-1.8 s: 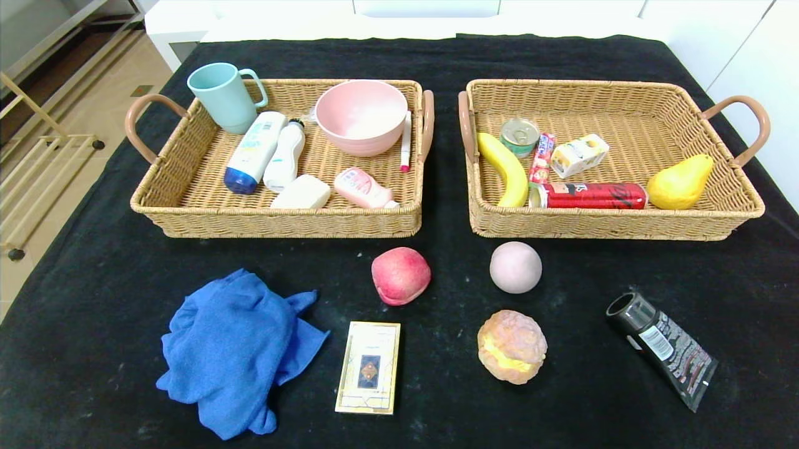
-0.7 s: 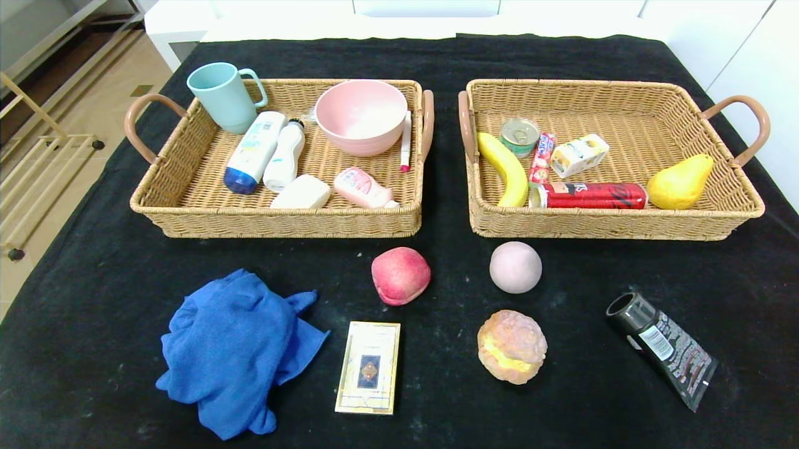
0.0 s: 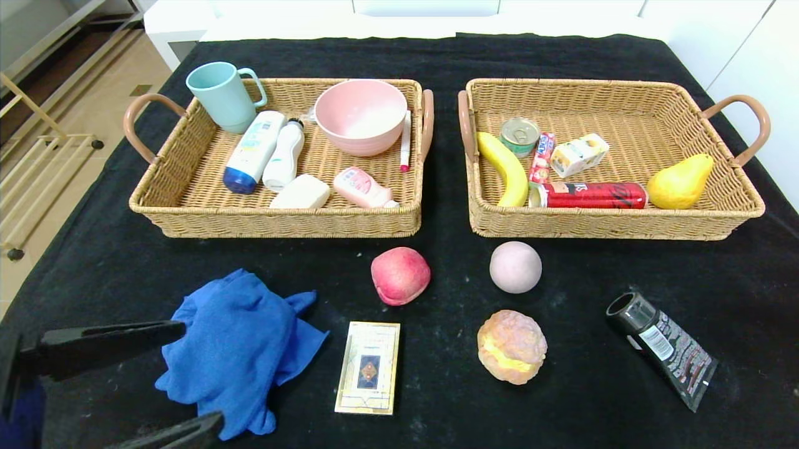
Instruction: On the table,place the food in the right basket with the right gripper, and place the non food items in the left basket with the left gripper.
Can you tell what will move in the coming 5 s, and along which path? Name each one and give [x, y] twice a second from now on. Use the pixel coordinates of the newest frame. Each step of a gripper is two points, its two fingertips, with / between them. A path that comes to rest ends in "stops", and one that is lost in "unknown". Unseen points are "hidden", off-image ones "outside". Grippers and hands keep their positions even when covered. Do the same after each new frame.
left gripper: [186, 328]/[223, 418] [235, 305]/[277, 390] [260, 290]/[305, 373] [250, 288]/[294, 374] [240, 286]/[283, 374] [247, 292]/[289, 384] stops
right gripper: outside outside [701, 348]/[749, 306] [680, 324]/[741, 287] [659, 301]/[733, 268] [561, 274]/[620, 252] [508, 263]/[558, 244] [484, 257]/[530, 239] [478, 256]/[523, 238] stops

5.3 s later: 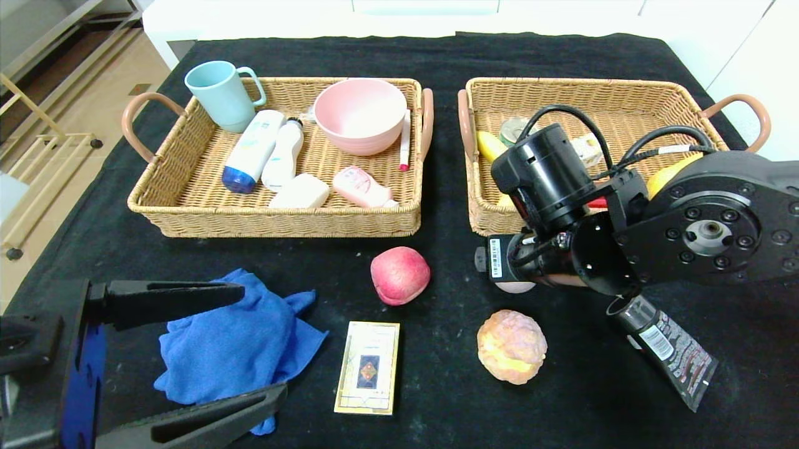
pale pink round fruit: [516, 267] [516, 274] [517, 282] [529, 277] [545, 270] [586, 243] [608, 203] [585, 168] [557, 151] [546, 149] [546, 150]
right gripper: [477, 264]/[519, 243] [487, 271]/[520, 251] [497, 278]/[521, 258] [510, 273]/[534, 254] [528, 264]/[551, 246] [570, 234]/[593, 217] [593, 193]/[614, 178] [569, 158]/[590, 145] [540, 145]/[561, 132] [523, 143]/[550, 130] [512, 142]/[550, 127]

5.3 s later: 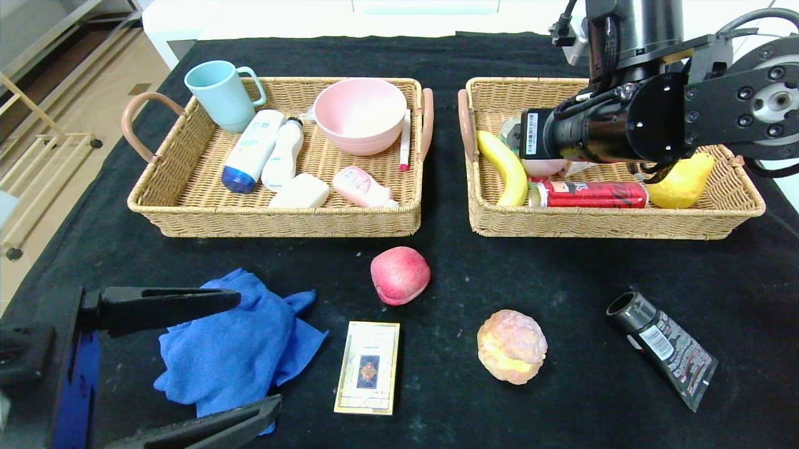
pale pink round fruit: [546, 151] hidden [558, 168] stops
right gripper: [506, 141]/[549, 126] [510, 170]/[554, 150] [511, 235]/[559, 210] [490, 293]/[539, 267] [480, 314]/[527, 289] [471, 334]/[517, 310] [470, 341]/[516, 313] [470, 349]/[516, 317] [473, 355]/[515, 321] [486, 357]/[512, 327] [487, 355]/[513, 325]

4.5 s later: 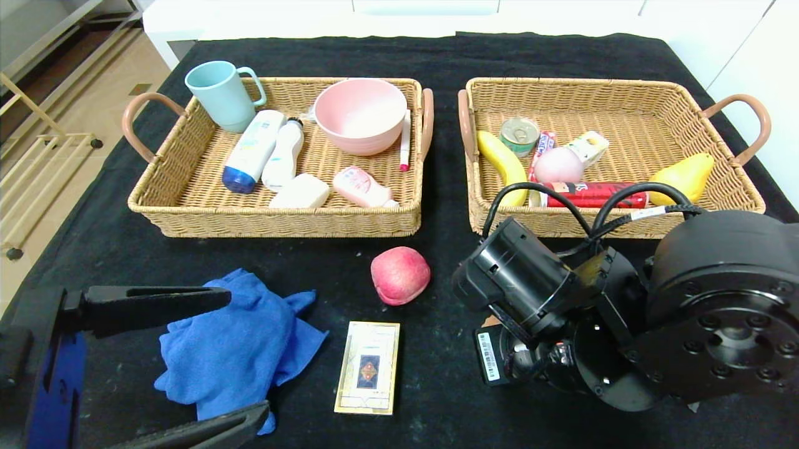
round bread bun: [512, 347] [513, 346] [526, 334] [553, 307] [586, 240] [616, 195] [625, 160] [621, 150] [613, 150] [614, 154] [645, 150]
left gripper: [231, 296]/[270, 405] [232, 297]/[272, 406] [237, 303]/[277, 413] [242, 308]/[281, 420] [243, 307]/[281, 420] [240, 304]/[277, 418] [234, 301]/[269, 418] [234, 302]/[269, 420] [236, 303]/[271, 422] stops
right gripper: [486, 357]/[512, 327] [487, 355]/[513, 325] [498, 342]/[527, 314] [522, 311]/[555, 286] [555, 243]/[586, 221] [586, 194]/[615, 175] [596, 158]/[625, 142] [593, 147]/[622, 132] [587, 146]/[617, 131] [581, 146]/[621, 128] [587, 148]/[628, 130]

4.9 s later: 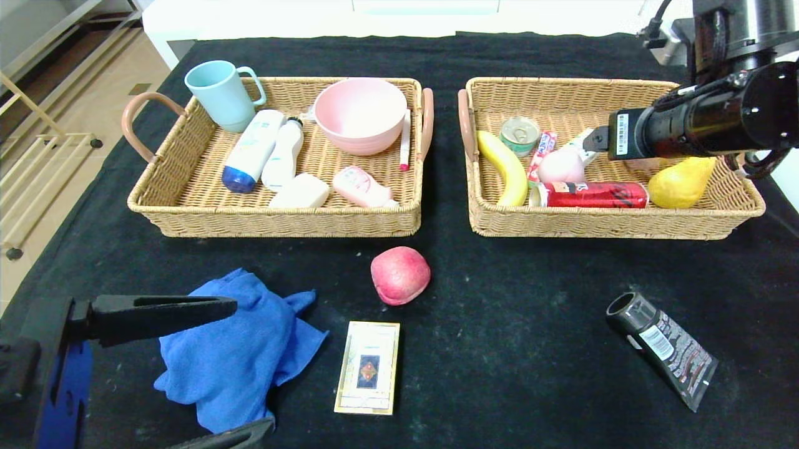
left gripper: [237, 306]/[275, 422] [240, 310]/[277, 428] [245, 314]/[282, 433] [250, 319]/[288, 438] [255, 324]/[295, 443] stops
right gripper: [583, 142]/[624, 125] [609, 187]/[655, 165] [618, 234]/[667, 209] [622, 282]/[674, 253] [627, 329]/[680, 297] [621, 333]/[678, 301] [616, 337]/[676, 305] [613, 340]/[673, 309] [621, 336]/[666, 314] [627, 335]/[662, 317] [630, 333]/[666, 316]

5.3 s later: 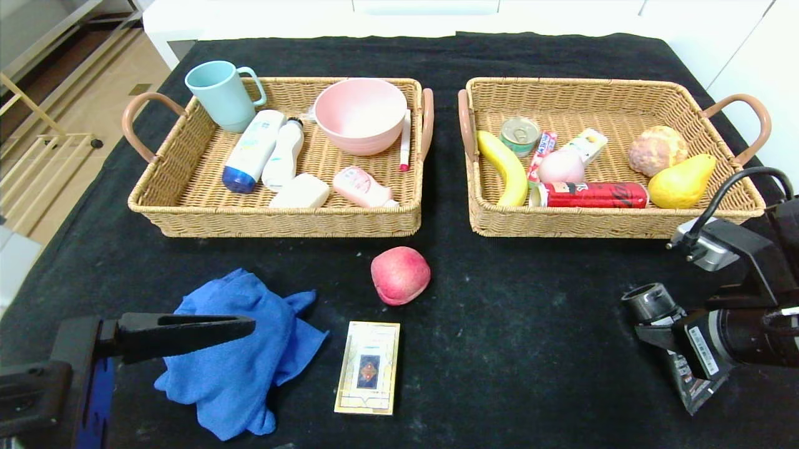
black cosmetic tube: [675, 347] [647, 352] [553, 349] [505, 332] [481, 334] [472, 333] stops
left gripper: [255, 326]/[295, 448] [258, 327]/[297, 446] [262, 328]/[302, 444] [262, 326]/[302, 442] [261, 322]/[301, 440] [258, 320]/[298, 438] [257, 319]/[297, 434] [255, 317]/[297, 431] [248, 312]/[291, 425] [235, 301]/[281, 411] [235, 299]/[283, 407]
right gripper: [635, 331]/[672, 313] [603, 329]/[646, 310] [514, 321]/[558, 303] [473, 306]/[512, 291] [449, 309]/[488, 296] [441, 310]/[480, 297] [440, 315]/[485, 296] [440, 319]/[490, 295] [440, 328]/[498, 297] [456, 343]/[513, 300] [481, 349]/[521, 293]

